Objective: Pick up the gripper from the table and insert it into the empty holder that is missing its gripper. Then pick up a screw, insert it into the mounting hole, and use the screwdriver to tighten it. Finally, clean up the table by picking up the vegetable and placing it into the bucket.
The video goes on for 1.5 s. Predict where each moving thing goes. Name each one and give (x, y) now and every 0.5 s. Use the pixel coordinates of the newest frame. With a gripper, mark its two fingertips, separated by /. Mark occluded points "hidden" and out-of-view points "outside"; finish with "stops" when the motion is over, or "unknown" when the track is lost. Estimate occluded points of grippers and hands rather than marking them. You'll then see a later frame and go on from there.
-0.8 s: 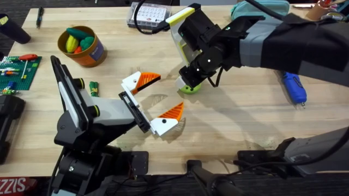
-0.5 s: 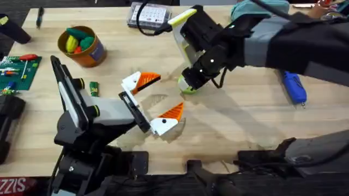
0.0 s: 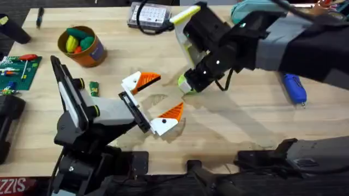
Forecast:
right gripper: (190, 89)/(195, 83) (189, 93)/(194, 87) (188, 97)/(193, 91) (188, 97)/(193, 91)

